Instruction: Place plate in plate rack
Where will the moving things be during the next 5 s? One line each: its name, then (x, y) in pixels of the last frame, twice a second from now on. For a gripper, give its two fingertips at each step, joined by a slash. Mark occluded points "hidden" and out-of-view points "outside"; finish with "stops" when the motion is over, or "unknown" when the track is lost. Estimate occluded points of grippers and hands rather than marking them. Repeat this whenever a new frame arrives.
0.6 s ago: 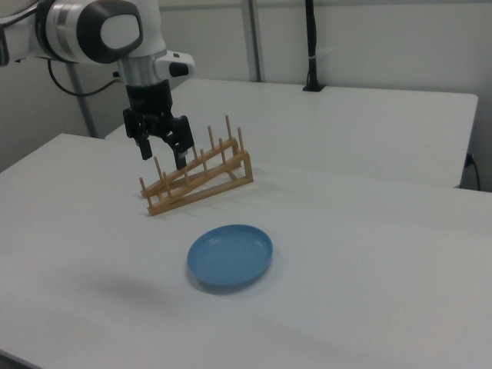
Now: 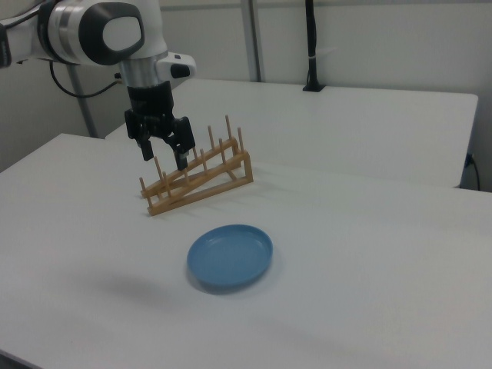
blue plate: (230, 256) (230, 256) (230, 256) (230, 256) (230, 256) (230, 256) (230, 255) (232, 250) (233, 245) (230, 206) (225, 160)
black robot gripper: (148, 159)/(182, 169) (178, 176)/(211, 188) (208, 192)/(239, 208) (237, 225)/(266, 237) (258, 251)/(282, 259) (262, 257)/(281, 263) (265, 257)/(278, 261) (267, 251)/(276, 254) (269, 246)/(274, 248) (261, 201)/(265, 202) (251, 148)/(254, 150)

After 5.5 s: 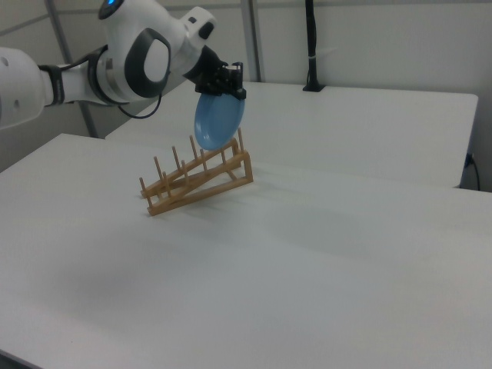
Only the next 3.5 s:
blue plate: (220, 114) (210, 111) (200, 108) (195, 120) (190, 132) (187, 140) (186, 143) (186, 147)
black robot gripper: (241, 95)/(244, 97) (224, 93)/(227, 94) (208, 91)/(211, 93) (202, 102)/(205, 103) (196, 112)/(199, 114) (186, 121)/(189, 123) (171, 129)/(175, 131) (157, 136)/(161, 139)

